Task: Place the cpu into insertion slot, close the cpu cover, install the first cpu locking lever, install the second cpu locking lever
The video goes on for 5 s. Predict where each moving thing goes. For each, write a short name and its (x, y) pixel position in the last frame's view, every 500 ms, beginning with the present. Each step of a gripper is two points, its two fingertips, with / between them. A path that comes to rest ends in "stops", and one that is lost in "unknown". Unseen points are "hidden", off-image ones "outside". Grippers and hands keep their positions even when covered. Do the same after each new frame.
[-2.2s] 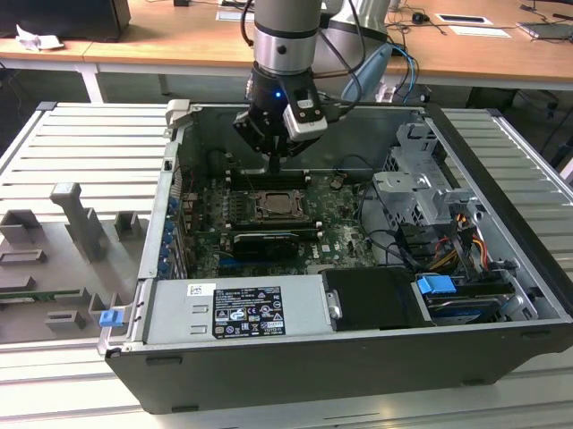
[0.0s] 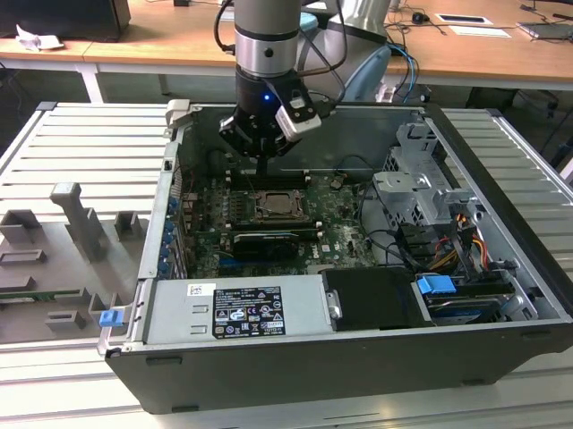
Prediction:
first metal CPU locking lever: (250, 181) (250, 181) (250, 181) (250, 181) (250, 181) (251, 181) (252, 181) (261, 182) (272, 183) stops
gripper: (261, 179)/(261, 179) (255, 179)/(254, 179) (245, 180)/(244, 180) (237, 181)/(237, 181) (233, 177)/(233, 177) (234, 173)/(233, 173) (243, 173)/(243, 173) (251, 174)/(251, 174) (263, 175)/(263, 175) (268, 180)/(268, 180) (269, 181)/(269, 181)

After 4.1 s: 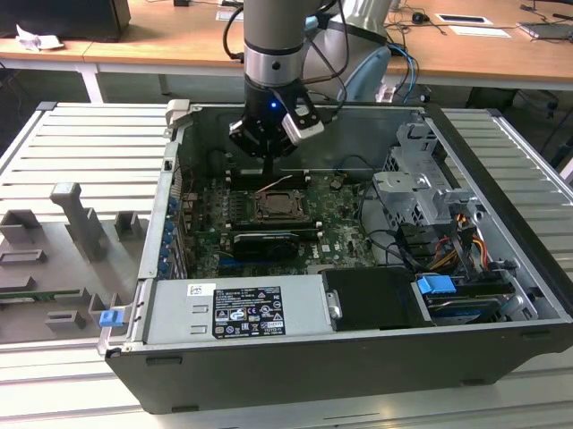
gripper: (267, 177)/(267, 177) (268, 180)/(268, 180) (269, 182)/(269, 182) (271, 183)/(271, 183) (276, 184)/(275, 184) (280, 184)/(279, 184) (283, 186)/(282, 186) (283, 188)/(283, 188) stops

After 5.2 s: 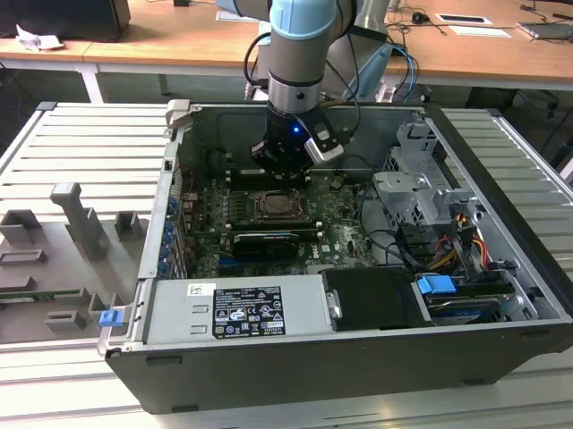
gripper: (283, 191)/(283, 191) (284, 191)/(283, 191) (284, 191)/(283, 191) (284, 194)/(284, 194) (284, 191)/(284, 191) (284, 189)/(284, 189) (285, 190)/(284, 190) (285, 191)/(284, 191) (286, 186)/(285, 186) (286, 179)/(286, 179) (287, 184)/(287, 184)

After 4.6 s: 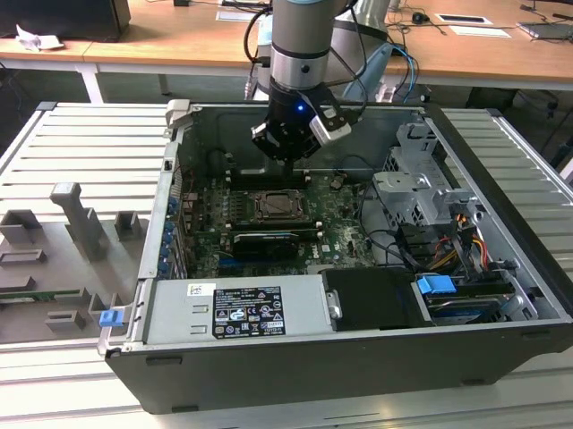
gripper: (286, 179)/(286, 179) (287, 184)/(287, 185) (288, 185)/(287, 185) (288, 189)/(288, 189) (289, 193)/(288, 193) (289, 193)/(289, 193) (290, 202)/(290, 202) (289, 203)/(289, 203) (287, 211)/(287, 211) (274, 216)/(274, 216) (272, 221)/(271, 221)

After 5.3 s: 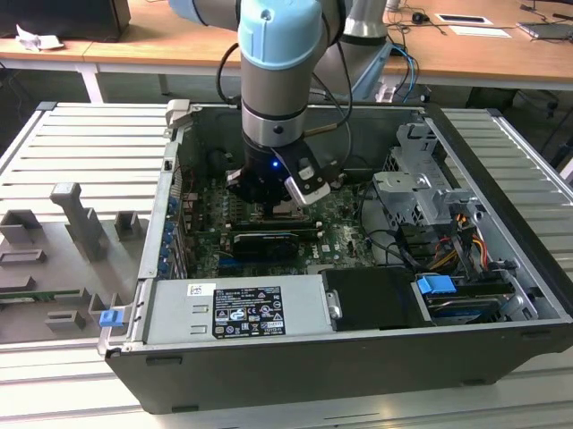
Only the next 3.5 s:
gripper: (267, 219)/(267, 219) (261, 221)/(261, 221) (259, 222)/(259, 222) (257, 223)/(257, 223) (256, 224)/(255, 224) (254, 225)/(254, 225) (252, 222)/(252, 222) (252, 215)/(251, 215)

